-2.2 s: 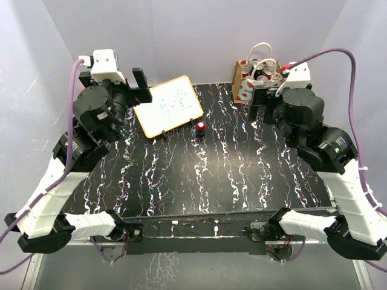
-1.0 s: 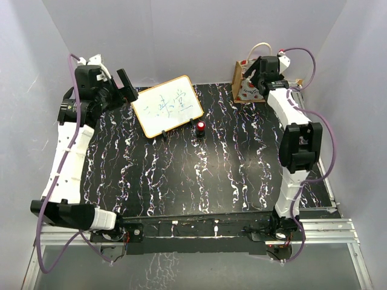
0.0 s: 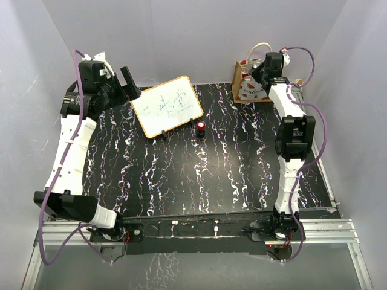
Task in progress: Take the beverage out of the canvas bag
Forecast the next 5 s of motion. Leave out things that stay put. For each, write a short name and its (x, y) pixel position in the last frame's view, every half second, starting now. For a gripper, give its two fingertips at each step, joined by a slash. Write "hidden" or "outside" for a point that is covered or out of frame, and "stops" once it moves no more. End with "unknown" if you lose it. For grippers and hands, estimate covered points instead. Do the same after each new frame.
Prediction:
canvas bag: (256, 83) (251, 94) (244, 135) (241, 166) (242, 166) (242, 167) (242, 167) (242, 167) (242, 167) (241, 167) (231, 165)
black and yellow can: hidden (254, 83) (243, 125) (238, 156) hidden hidden hidden hidden hidden (235, 154) (227, 152)
slim blue and silver can: hidden (264, 81) (257, 124) (261, 156) (261, 156) (262, 156) (262, 156) (262, 156) (262, 158) (261, 161) (248, 159)
purple can: hidden (262, 88) (252, 134) (250, 166) (251, 166) (251, 167) (252, 167) (252, 167) (251, 167) (250, 167) (239, 166)
second purple can: hidden (255, 96) (240, 140) (239, 175) (239, 175) (239, 175) (239, 175) (239, 175) (239, 176) (238, 177) (228, 174)
red cola can: (255, 69) (253, 79) (249, 122) (249, 152) hidden hidden hidden hidden hidden (249, 155) (239, 151)
second red can: hidden (245, 96) (231, 133) (226, 166) (226, 166) (226, 166) (226, 166) (226, 166) (225, 167) (225, 168) (216, 163)
robot's left gripper: (119, 100)/(140, 92) (118, 107)/(138, 100) (137, 125)/(150, 117) (180, 139)/(191, 132) (231, 146)/(249, 153) (234, 151)/(250, 162) (235, 151)/(251, 161) (236, 150)/(248, 158) (237, 149)/(247, 156) (236, 147)/(247, 153) (226, 140)/(238, 147)
robot's right gripper: (253, 71)/(254, 72) (257, 94)/(257, 95) (246, 138)/(247, 139) (250, 171)/(251, 172) (258, 174)/(260, 175) (264, 171)/(268, 174) (266, 171)/(269, 172) (268, 170)/(270, 171) (268, 168)/(271, 170) (268, 168)/(271, 170) (262, 169)/(263, 170)

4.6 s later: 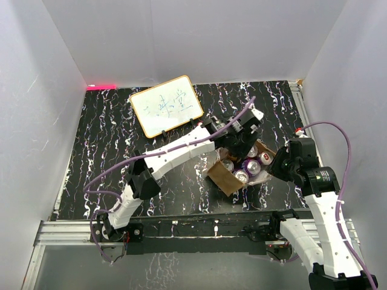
canvas bag: (241, 167) (227, 164) (233, 171) stops
black and yellow can: (235, 154) (224, 151) (227, 159) hidden hidden hidden hidden hidden hidden (232, 140) (236, 125)
slim blue and silver can: (261, 161) (244, 158) (249, 161) (250, 160) (250, 159) (250, 159) hidden hidden (250, 159) stops
purple can: (250, 167) (236, 166) (241, 172) (241, 170) (241, 170) (241, 170) hidden (241, 170) stops
second purple can: (238, 178) (224, 172) (230, 182) stops
red cola can: (249, 155) (236, 150) hidden hidden hidden hidden hidden hidden (237, 156) stops
second red can: (225, 168) (212, 162) (218, 172) (218, 172) (218, 172) (218, 172) hidden hidden (218, 172) stops
robot's left gripper: (234, 144)/(245, 151) (225, 142)/(236, 148) (228, 152)/(239, 158) (228, 154)/(238, 160) (230, 157)/(240, 165) (230, 159)/(240, 167) (230, 159)/(240, 166) (232, 155)/(242, 162) (234, 145)/(246, 153) (230, 132)/(243, 139) (223, 113)/(237, 117)
robot's right gripper: (268, 168)/(271, 170) (259, 164)/(260, 164) (254, 159)/(255, 159) (253, 153)/(254, 154) (254, 151)/(254, 151) (252, 151)/(253, 152) (253, 151)/(253, 152) (256, 152)/(257, 153) (254, 155)/(255, 155) (250, 158)/(251, 158) (255, 156)/(256, 157)

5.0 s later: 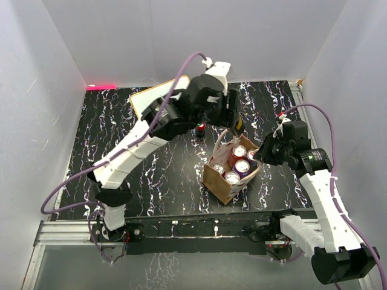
black and yellow can: (236, 123) (216, 101) (187, 132) (179, 136) (175, 140) (174, 141) (174, 141) hidden (174, 141) stops
robot's left gripper: (221, 112)/(235, 115) (197, 89)/(212, 88) (172, 132)/(186, 131) (173, 130)/(185, 128) (171, 137)/(183, 137) (167, 139)/(184, 137) (178, 122)/(198, 120) (216, 127)/(236, 134) (247, 151)/(261, 168) (250, 154)/(259, 166) (249, 148)/(261, 160)
robot's right gripper: (255, 156)/(256, 157) (256, 156)/(257, 156) (256, 155)/(257, 155) (257, 155)/(257, 155) (257, 154)/(258, 154) (257, 154)/(258, 154) (259, 156)/(260, 156) (264, 166)/(265, 167) (271, 174)/(272, 175) (274, 176)/(275, 177) (274, 176)/(275, 177)

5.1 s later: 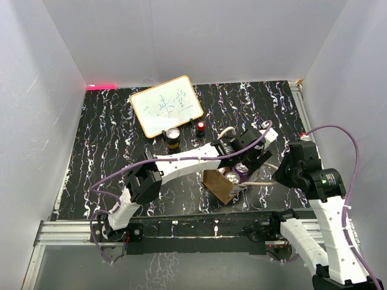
robot's left gripper: (249, 150)/(260, 163) (254, 150)/(263, 162) (255, 147)/(265, 161) (258, 143)/(270, 159) (257, 147)/(266, 159) (254, 152)/(266, 167) (255, 155)/(265, 168) (258, 156)/(264, 165) (259, 143)/(267, 152) (251, 116)/(262, 125) (177, 131)/(189, 137)
robot's right gripper: (274, 176)/(275, 177) (274, 176)/(275, 177) (273, 176)/(276, 177) (273, 176)/(275, 176) (273, 176)/(275, 176) (273, 176)/(275, 177) (273, 176)/(275, 177) (273, 176)/(275, 177) (273, 175)/(275, 176) (273, 174)/(275, 175) (269, 170)/(271, 171)

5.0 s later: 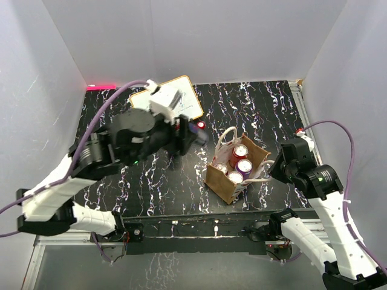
slim blue and silver can: (197, 134) hidden hidden (157, 145) stops
robot's left gripper: (182, 128)/(195, 134) (163, 162)/(175, 165) (145, 141)/(156, 138) (153, 142)/(163, 140) (154, 142)/(164, 140) (147, 142)/(164, 138) (147, 142)/(163, 135) (183, 135)/(196, 135) (233, 152)/(247, 162) (238, 156)/(254, 166) (236, 163)/(254, 171)
robot's right gripper: (270, 170)/(272, 171) (267, 171)/(269, 172) (265, 169)/(267, 170) (264, 167)/(266, 168) (261, 168)/(264, 168) (262, 168)/(266, 169) (262, 168)/(265, 169) (260, 171)/(264, 172) (264, 174)/(268, 175) stops

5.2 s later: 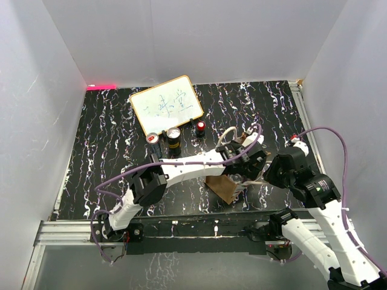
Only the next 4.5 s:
purple can: hidden hidden hidden (223, 152) (182, 171) (152, 175) (133, 155) (132, 150) (132, 152) (133, 154)
robot's left gripper: (236, 164)/(255, 172) (241, 166)/(254, 172) (242, 157)/(256, 163) (209, 144)/(225, 147) (166, 178)/(182, 181) (143, 170)/(158, 167) (123, 154)/(135, 147) (127, 147)/(138, 139) (126, 151)/(137, 144) (126, 154)/(138, 145)

